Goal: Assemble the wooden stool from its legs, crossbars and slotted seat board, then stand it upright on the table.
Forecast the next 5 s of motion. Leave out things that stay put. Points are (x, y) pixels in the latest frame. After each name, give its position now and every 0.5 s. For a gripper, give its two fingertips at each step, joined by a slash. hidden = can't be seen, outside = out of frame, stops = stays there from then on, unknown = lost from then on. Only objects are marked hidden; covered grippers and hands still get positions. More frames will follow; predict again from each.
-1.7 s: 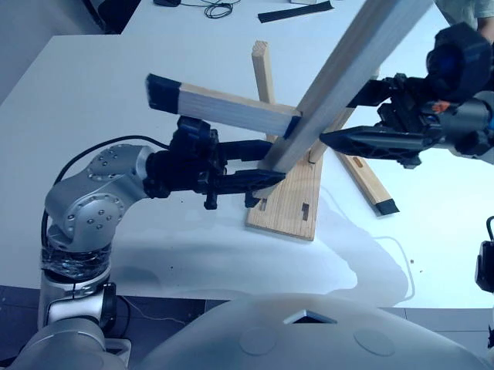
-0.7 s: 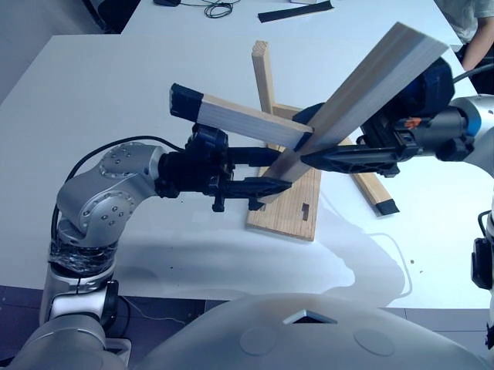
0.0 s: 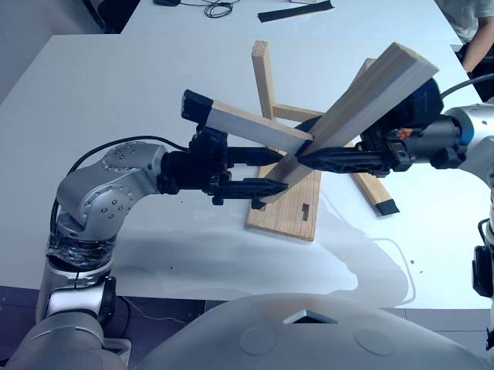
slotted wooden seat board: (285, 186) (285, 186) (285, 186) (285, 186) (283, 186) (281, 188) (278, 189) (277, 189) (282, 195) stops
wooden stool leg: (351, 120) (373, 124) (366, 156) (349, 183) (343, 188) (340, 189) (337, 190) (336, 188) (345, 208) (347, 214) (347, 214)
wooden crossbar with black ends: (246, 124) (286, 124) (297, 155) (289, 182) (284, 188) (282, 191) (280, 194) (279, 193) (284, 204) stops
wooden stool leg: (266, 99) (266, 99) (266, 99) (266, 99) (261, 101) (254, 104) (246, 108) (243, 110) (257, 108) stops
wooden stool leg: (344, 110) (344, 110) (344, 110) (344, 110) (339, 110) (331, 111) (322, 111) (318, 112) (337, 117) (341, 119) (341, 119)
wooden crossbar with black ends: (303, 115) (303, 115) (303, 115) (303, 115) (298, 116) (291, 118) (283, 120) (281, 121) (295, 124) stops
left gripper: (289, 186)/(285, 156) (269, 196)/(262, 167) (253, 195)/(244, 167) (247, 190)/(238, 162) (246, 188)/(238, 160) (247, 188)/(238, 159) (247, 187)/(238, 159) (207, 87)/(198, 63) (204, 88)/(193, 66) (192, 92)/(172, 78) (193, 91)/(171, 78)
right gripper: (297, 160)/(293, 128) (325, 155)/(325, 127) (329, 180)/(330, 154) (318, 204)/(320, 178) (314, 209)/(315, 183) (312, 209)/(312, 184) (311, 210)/(309, 186) (310, 210)/(309, 186) (328, 214)/(322, 186) (354, 191)/(370, 165) (360, 186)/(380, 166)

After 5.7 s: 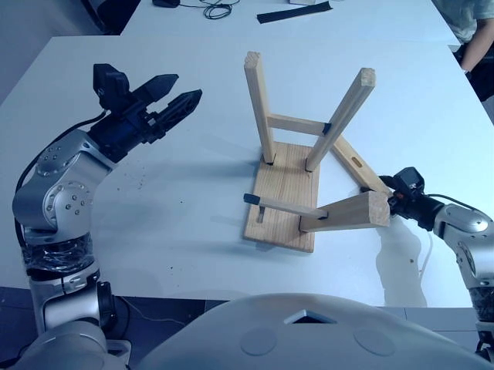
wooden stool leg: (362, 170) (366, 153) (380, 112) (406, 32) (367, 15) (305, 35) (265, 61) (259, 70) (259, 77) (251, 66) (230, 26)
left gripper: (201, 90)/(178, 76) (186, 64)/(159, 53) (180, 39)/(153, 30) (201, 15)/(176, 5) (258, 20)/(240, 3) (301, 39)/(287, 14) (312, 67)/(305, 41) (307, 84)/(304, 59) (302, 95)/(298, 70) (274, 81)/(268, 61) (211, 31)/(199, 23)
right gripper: (360, 189)/(378, 177) (366, 172)/(384, 163) (379, 136)/(401, 129) (398, 69)/(427, 61) (367, 57)/(390, 37) (336, 92)/(350, 64) (322, 133)/(330, 99) (324, 141)/(329, 107) (329, 140)/(331, 107) (332, 171)/(330, 138) (332, 249)/(326, 216)

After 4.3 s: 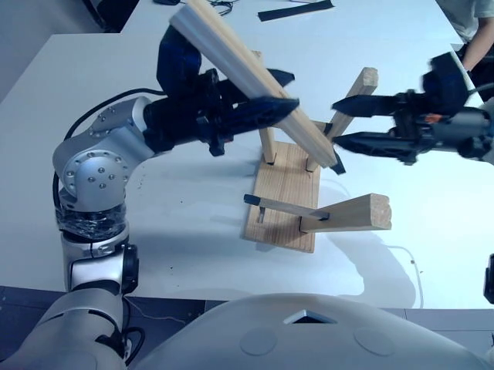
slotted wooden seat board: (283, 196) (283, 196) (283, 196) (277, 195) (274, 195) (274, 195) (277, 189) (281, 179) (283, 173) stops
wooden stool leg: (347, 214) (347, 214) (347, 214) (329, 216) (318, 217) (318, 217) (325, 205) (337, 185) (343, 173) stops
wooden crossbar with black ends: (286, 207) (286, 207) (286, 207) (272, 203) (263, 200) (263, 200) (270, 193) (281, 182) (287, 175) stops
wooden stool leg: (259, 82) (239, 42) (218, 2) (196, 5) (182, 8) (179, 8) (170, 18) (158, 35) (152, 76) (170, 136) (197, 157)
wooden stool leg: (260, 108) (260, 108) (260, 108) (262, 105) (262, 103) (262, 103) (260, 99) (256, 92) (254, 89) stops
wooden stool leg: (341, 119) (341, 119) (341, 119) (340, 122) (340, 124) (340, 124) (337, 116) (332, 102) (330, 93) stops
wooden crossbar with black ends: (299, 125) (299, 125) (299, 125) (298, 124) (298, 124) (298, 124) (296, 118) (293, 108) (291, 102) stops
left gripper: (299, 102)/(295, 76) (237, 51)/(227, 38) (174, 0)/(158, 0) (173, 0)/(156, 0) (172, 0)/(154, 0) (169, 0)/(151, 0) (168, 9)/(153, 4) (168, 24)/(157, 10) (180, 76)/(173, 54) (211, 154)/(204, 128) (230, 174)/(224, 149)
right gripper: (332, 140)/(332, 106) (332, 217)/(328, 185) (332, 295)/(323, 264) (308, 266)/(317, 242) (295, 253)/(310, 233) (297, 264)/(302, 243) (296, 255)/(300, 235) (293, 231)/(301, 215) (306, 219)/(315, 204) (334, 222)/(341, 204) (343, 219)/(349, 201)

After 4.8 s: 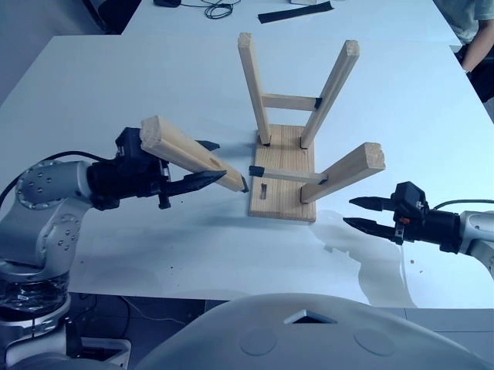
slotted wooden seat board: (283, 173) (283, 173) (283, 173) (283, 173) (279, 174) (275, 176) (272, 178) (279, 172) (288, 163) stops
wooden stool leg: (343, 173) (343, 173) (343, 173) (343, 173) (338, 175) (332, 178) (331, 179) (341, 171) (356, 156) (362, 151) (359, 150)
wooden crossbar with black ends: (287, 175) (287, 175) (287, 175) (287, 175) (282, 177) (277, 179) (275, 182) (285, 175) (301, 164) (307, 160) (305, 160)
wooden stool leg: (193, 155) (204, 161) (215, 167) (225, 173) (220, 169) (215, 165) (221, 171) (234, 165) (253, 156) (261, 155) (262, 154)
wooden stool leg: (254, 89) (254, 89) (254, 89) (254, 89) (249, 91) (243, 93) (238, 96) (245, 91) (253, 85) stops
wooden stool leg: (330, 93) (330, 93) (330, 93) (330, 93) (324, 95) (319, 97) (314, 98) (320, 93) (325, 83) stops
wooden crossbar with black ends: (291, 102) (291, 102) (291, 102) (291, 102) (286, 104) (280, 106) (276, 108) (282, 103) (289, 94) stops
left gripper: (227, 172)/(220, 146) (235, 177)/(229, 152) (243, 182)/(238, 157) (251, 187)/(247, 162) (244, 186)/(243, 161) (238, 185)/(239, 160) (242, 191)/(245, 168) (254, 185)/(255, 162) (272, 175)/(271, 153) (278, 172)/(276, 151) (278, 172)/(276, 150)
right gripper: (343, 219)/(349, 201) (342, 220)/(348, 202) (342, 221)/(348, 203) (342, 222)/(347, 203) (338, 224)/(343, 206) (334, 225)/(339, 208) (329, 224)/(335, 206) (315, 222)/(321, 201) (285, 189)/(296, 166) (264, 144)/(281, 124) (267, 144)/(286, 129)

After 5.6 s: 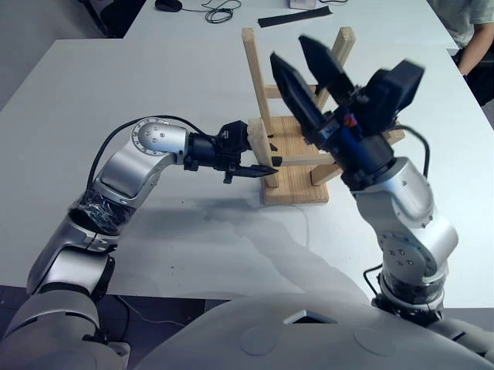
slotted wooden seat board: (292, 160) (293, 158) (293, 158) (285, 154) (288, 153) (287, 153) (286, 153) (277, 155) (272, 156) (275, 156) (278, 156)
wooden stool leg: (359, 151) (360, 148) (360, 147) (348, 140) (352, 140) (350, 140) (347, 141) (331, 148) (322, 152) (327, 152) (335, 150)
wooden crossbar with black ends: (306, 160) (307, 157) (307, 157) (299, 152) (301, 152) (299, 152) (296, 152) (281, 154) (272, 156) (276, 157) (283, 158)
wooden stool leg: (263, 153) (265, 151) (265, 151) (255, 148) (257, 146) (255, 146) (251, 146) (235, 143) (225, 142) (229, 144) (236, 147)
wooden stool leg: (258, 82) (259, 81) (259, 81) (246, 78) stops
wooden stool leg: (328, 81) (328, 79) (328, 79) (316, 74) (321, 72) (319, 72) (319, 73) (318, 77) stops
wooden crossbar with black ends: (293, 91) (293, 89) (293, 89) (280, 85) (284, 83) (283, 83) stops
left gripper: (279, 170)/(278, 150) (280, 168)/(279, 147) (280, 168)/(279, 147) (264, 169)/(261, 147) (236, 181)/(228, 157) (239, 172)/(224, 151) (233, 164)/(216, 144) (215, 146)/(192, 130) (197, 126)/(170, 117) (211, 117)/(182, 107) (227, 114)/(198, 97)
right gripper: (272, 53)/(299, 35) (209, 64)/(237, 35) (236, 86)/(259, 66) outside (370, 113)/(391, 104) (327, 168)/(344, 157) (341, 161)/(358, 151) (361, 143)/(382, 136) (387, 127)/(415, 126) (382, 108)/(421, 108) (373, 85)/(415, 84)

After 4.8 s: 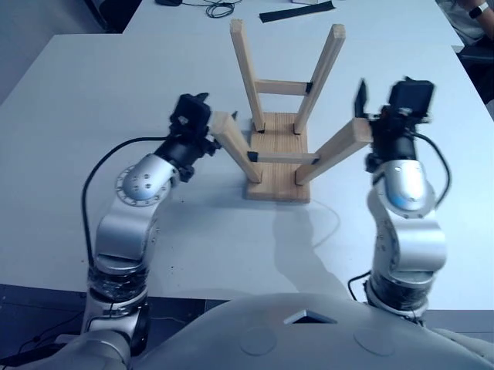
slotted wooden seat board: (278, 156) (277, 156) (277, 159) (278, 163) (284, 170) (278, 173) (281, 173) (277, 173) (275, 177) (276, 185) (276, 186)
wooden stool leg: (335, 151) (335, 149) (335, 149) (338, 150) (357, 146) (355, 132) (358, 127) (353, 126) (341, 118) (339, 115) (328, 128)
wooden crossbar with black ends: (283, 158) (283, 158) (285, 160) (287, 163) (312, 170) (324, 160) (330, 156) (326, 155) (325, 151) (336, 145) (335, 138)
wooden stool leg: (235, 146) (237, 148) (239, 154) (242, 160) (276, 180) (306, 184) (316, 182) (313, 182) (326, 179) (354, 162) (360, 136)
wooden stool leg: (248, 76) (244, 77) (238, 81) (232, 86) (220, 100) (211, 123) (220, 127) (214, 128) (214, 147) (228, 140) (242, 102)
wooden stool leg: (320, 79) (316, 78) (310, 78) (305, 79) (293, 83) (269, 86) (272, 86) (266, 86) (249, 96) (247, 100) (250, 107)
wooden crossbar with black ends: (283, 87) (280, 87) (274, 89) (269, 92) (260, 104) (246, 116) (250, 116) (245, 117) (237, 129) (242, 128) hidden
left gripper: (237, 112)/(208, 93) (213, 118)/(183, 101) (218, 127)/(190, 112) (248, 144)/(225, 128) (275, 168)/(259, 136) (296, 175)/(281, 150) (222, 179)/(207, 157) (221, 162)/(205, 143) (218, 173)/(205, 154) (216, 187)/(200, 166) (208, 178)/(186, 158)
right gripper: (363, 78)/(406, 76) (388, 96)/(427, 95) (376, 107)/(412, 105) (359, 123)/(394, 114) (357, 230)/(368, 203) (323, 200)/(337, 176) (340, 189)/(360, 170) (318, 208)/(334, 186) (318, 210)/(335, 188) (334, 210)/(352, 187) (344, 206)/(361, 180)

